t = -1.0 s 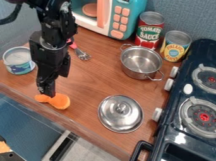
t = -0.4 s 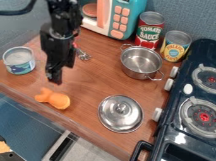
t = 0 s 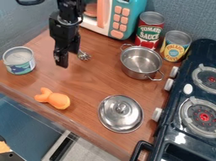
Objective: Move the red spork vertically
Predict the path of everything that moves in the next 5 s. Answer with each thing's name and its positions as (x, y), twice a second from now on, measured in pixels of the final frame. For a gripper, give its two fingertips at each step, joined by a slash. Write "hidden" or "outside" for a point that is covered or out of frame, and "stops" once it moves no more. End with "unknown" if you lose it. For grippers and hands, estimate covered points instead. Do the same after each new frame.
red-handled spork: (73, 46) (73, 46) (73, 46) (71, 45) (67, 46) (46, 38) (33, 32) (35, 31) (37, 30) (39, 29) (45, 36)
teal tuna can: (19, 61) (19, 61) (19, 61) (19, 61) (19, 61) (19, 61) (19, 61) (18, 60) (16, 59) (15, 59) (14, 58)
black robot gripper: (63, 67)/(75, 53) (63, 55)/(73, 42) (62, 48)/(71, 36) (62, 47)/(68, 39) (60, 49)/(65, 42) (43, 42)/(43, 36) (34, 37)/(29, 32) (37, 36)/(29, 30) (39, 34)/(31, 29) (42, 33)/(34, 28) (48, 39)/(39, 35)

